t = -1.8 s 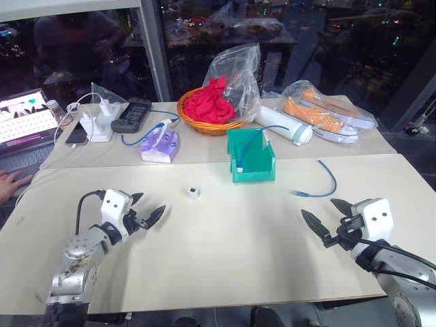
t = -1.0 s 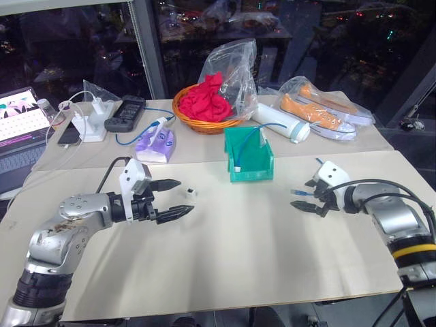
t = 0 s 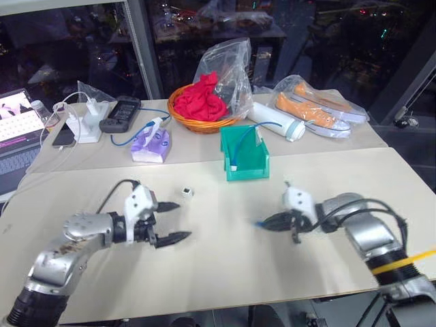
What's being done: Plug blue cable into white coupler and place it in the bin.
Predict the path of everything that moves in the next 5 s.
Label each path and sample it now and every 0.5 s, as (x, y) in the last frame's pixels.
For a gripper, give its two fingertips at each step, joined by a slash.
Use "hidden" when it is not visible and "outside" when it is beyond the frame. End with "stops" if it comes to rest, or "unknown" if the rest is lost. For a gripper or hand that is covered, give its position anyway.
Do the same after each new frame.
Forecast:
blue ethernet cable: (286, 211) (251, 210) (253, 210) (253, 210) (277, 198) (284, 193) (282, 195) (282, 196) (283, 194) (284, 192) (288, 178)
left gripper: (181, 206)/(191, 233) (207, 221)/(213, 252) (231, 217)/(236, 246) (228, 221)/(229, 228) (255, 208)/(257, 213) (266, 203)/(268, 208) (265, 205)/(267, 210) (266, 205)/(268, 210) (265, 203)/(267, 208) (264, 202)/(266, 207) (203, 189)/(216, 197)
right gripper: (261, 226)/(263, 221) (231, 231)/(232, 219) (253, 227)/(259, 213) (264, 230)/(272, 217) (274, 214)/(277, 207) (277, 203)/(277, 199) (274, 199)/(273, 194) (282, 196)/(282, 192) (273, 200)/(273, 196) (265, 204)/(264, 200) (269, 191)/(269, 187)

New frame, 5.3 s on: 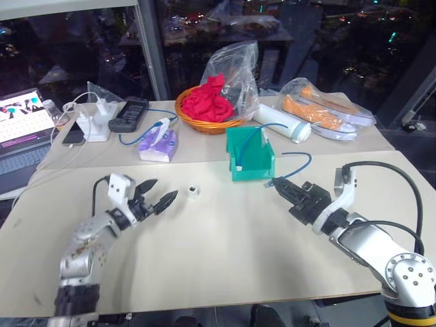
blue ethernet cable: (292, 168) (289, 166) (294, 165) (283, 187) (281, 195) (284, 199) (283, 203) (282, 203) (281, 203) (277, 200) (272, 202)
small white coupler: (193, 193) (195, 193) (199, 192) (257, 223) (258, 226) (258, 227) (257, 227) (256, 227) (256, 227) (257, 228) (253, 230)
left gripper: (157, 180)/(178, 190) (181, 191)/(201, 200) (193, 191)/(206, 195) (255, 219)/(262, 230) (256, 223)/(264, 234) (255, 223)/(263, 235) (254, 223)/(262, 235) (254, 223)/(262, 235) (253, 224)/(262, 235) (253, 225)/(262, 236) (251, 227)/(259, 238)
right gripper: (272, 182)/(272, 178) (270, 180)/(270, 176) (274, 180)/(275, 176) (261, 206)/(264, 202) (262, 216)/(266, 211) (264, 219)/(267, 214) (263, 221)/(265, 216) (263, 222)/(265, 217) (261, 222)/(265, 217) (261, 222)/(266, 218) (256, 225)/(261, 221)

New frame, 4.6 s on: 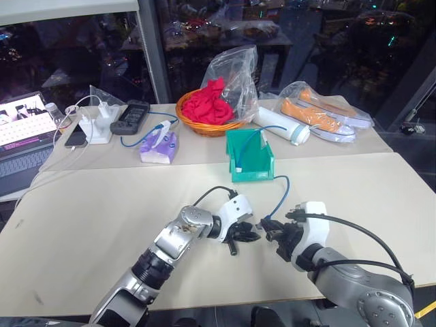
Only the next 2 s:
blue ethernet cable: (277, 200) (271, 203) (264, 205) (290, 182) (280, 129)
small white coupler: (256, 228) (253, 231) (249, 234) (267, 210) (264, 159)
left gripper: (253, 225)/(261, 236) (250, 228)/(258, 239) (247, 230)/(255, 241) (233, 225)/(244, 243) (219, 199)/(235, 214)
right gripper: (260, 222)/(265, 218) (255, 226)/(260, 222) (251, 230)/(255, 225) (272, 204)/(276, 198) (266, 152)/(270, 147)

